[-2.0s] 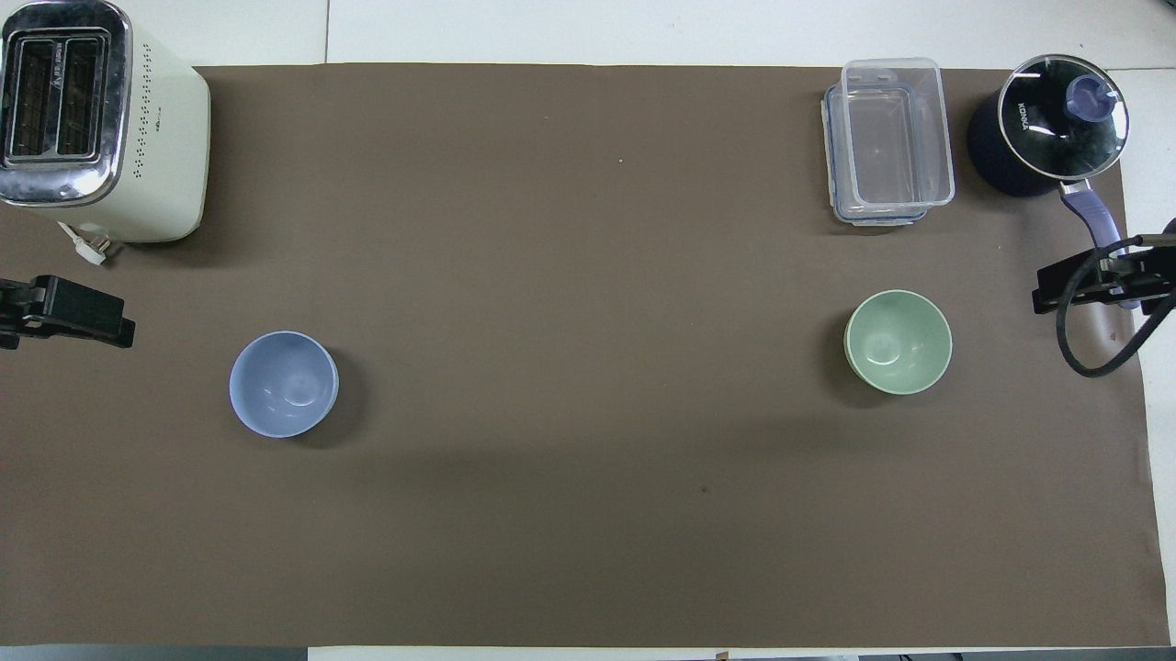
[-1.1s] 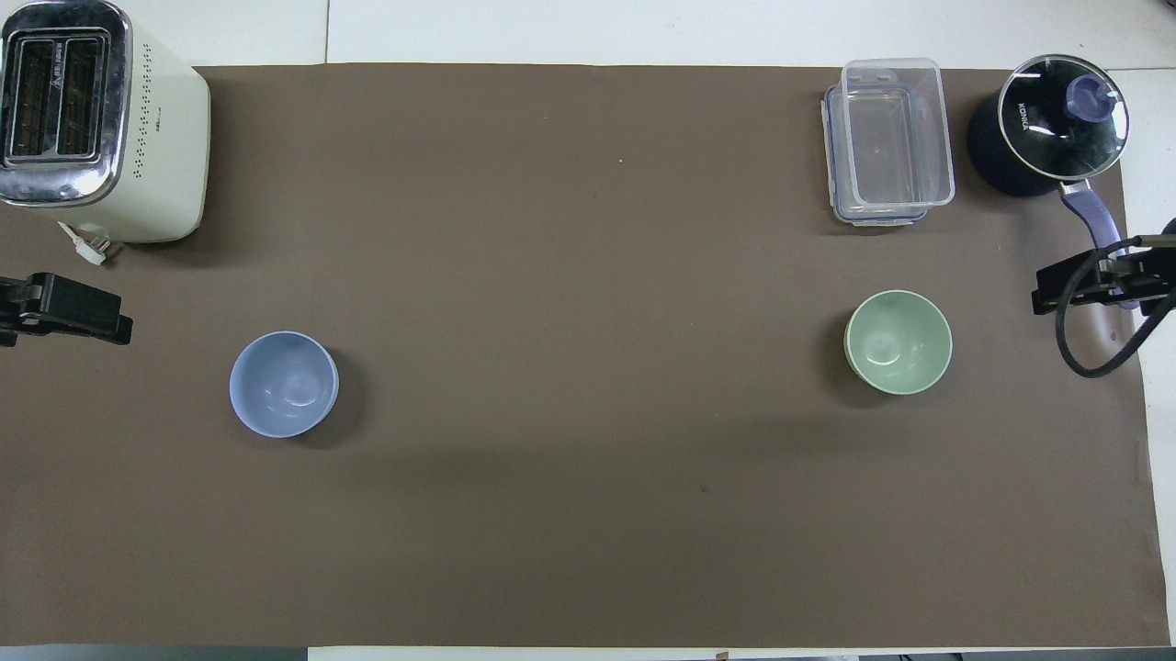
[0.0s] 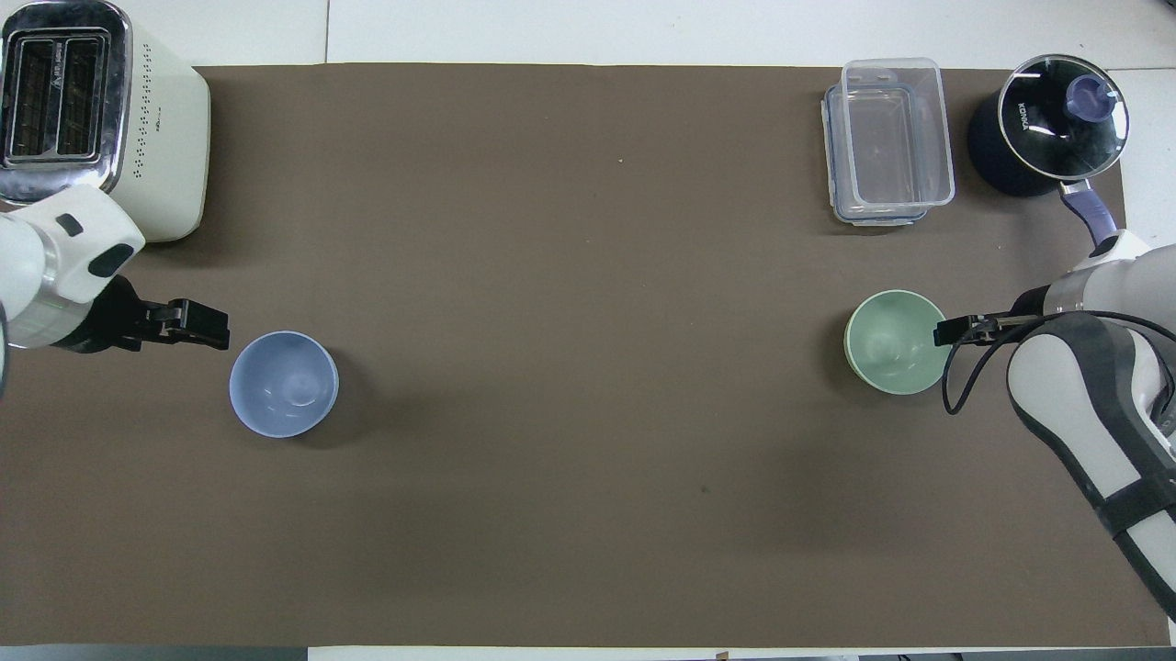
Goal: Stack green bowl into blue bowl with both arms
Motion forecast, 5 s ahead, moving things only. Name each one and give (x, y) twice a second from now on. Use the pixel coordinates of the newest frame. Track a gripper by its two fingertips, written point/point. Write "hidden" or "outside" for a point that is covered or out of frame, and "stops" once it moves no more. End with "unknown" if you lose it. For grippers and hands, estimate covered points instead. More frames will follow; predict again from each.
blue bowl: (283, 384) (283, 384) (283, 384) (292, 382) (383, 334) (511, 362) (543, 378) stops
green bowl: (899, 342) (899, 342) (899, 342) (894, 353) (905, 334) (906, 325) (859, 317) (854, 316) (802, 306) (605, 344) (554, 366)
robot's left gripper: (231, 347)/(152, 348) (261, 371)/(194, 367) (265, 379)/(206, 372) (248, 382)/(239, 381) (311, 326)/(308, 326) (486, 363)/(483, 362) (500, 371)/(496, 370) (521, 373)/(472, 363) (407, 295)/(329, 295) (186, 305)/(88, 308) (156, 314)/(57, 313)
robot's right gripper: (994, 337)/(936, 339) (963, 347)/(919, 349) (950, 354)/(916, 355) (932, 353)/(927, 353) (943, 334)/(939, 334) (941, 319)/(937, 320) (901, 318)/(897, 318) (898, 317)/(894, 317) (787, 316)/(783, 316) (632, 353)/(628, 353) (608, 370)/(604, 370)

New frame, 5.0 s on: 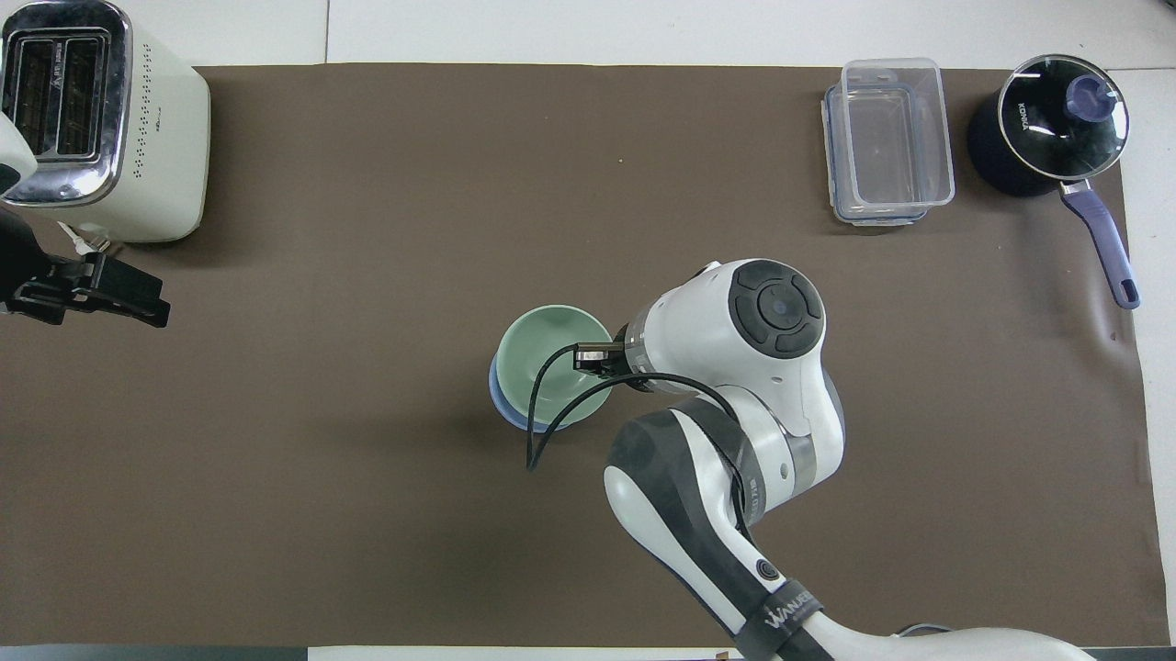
green bowl: (555, 365) (533, 376) stops
robot's left gripper: (156, 314)/(57, 313) (152, 315)/(51, 313) (151, 311)/(49, 317) (154, 311)/(51, 316) (154, 313)/(52, 314) (145, 311)/(43, 313) (126, 338)/(18, 339) (139, 345)/(34, 347) (139, 319)/(34, 320) (129, 319)/(22, 321) (128, 319)/(21, 321)
robot's right gripper: (610, 370)/(606, 370) (587, 379)/(582, 379) (590, 378)/(586, 379) (589, 376)/(585, 376) (584, 380)/(580, 380) (585, 378)/(581, 378) (594, 377)/(573, 379) (609, 367)/(570, 369) (752, 283)/(691, 279) (1003, 246)/(905, 247) (1082, 286)/(976, 288)

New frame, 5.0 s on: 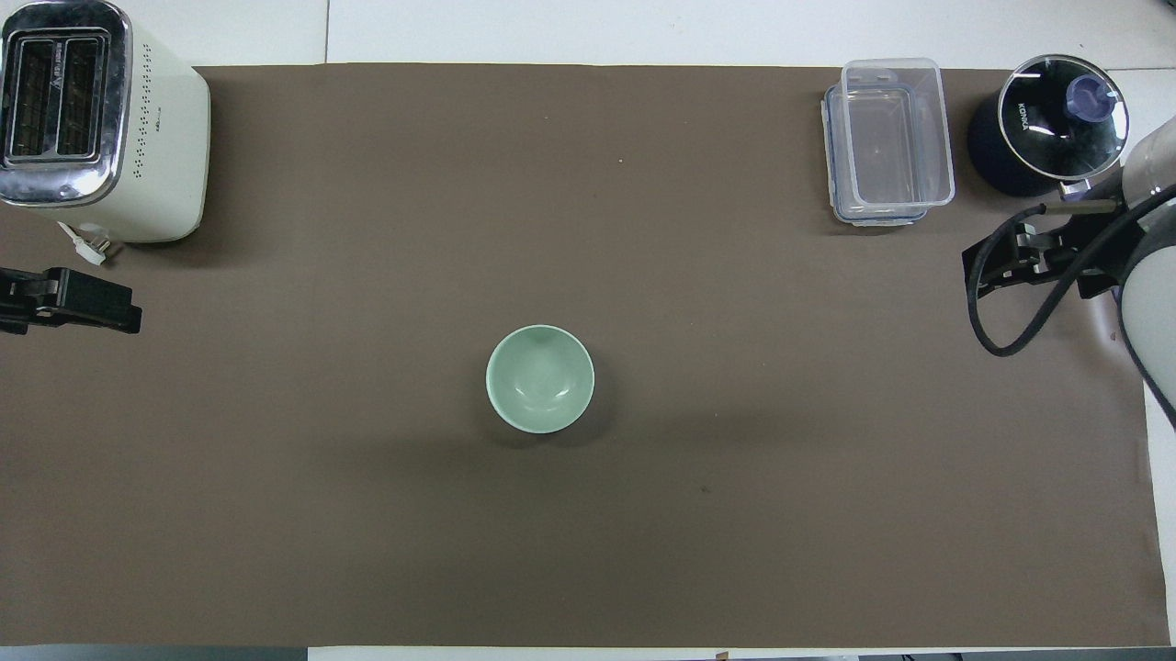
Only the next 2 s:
robot's right gripper: (1081, 285)/(975, 286) (1105, 302)/(998, 300) (1118, 299)/(1011, 295) (1126, 298)/(1019, 293) (1150, 299)/(1043, 289)

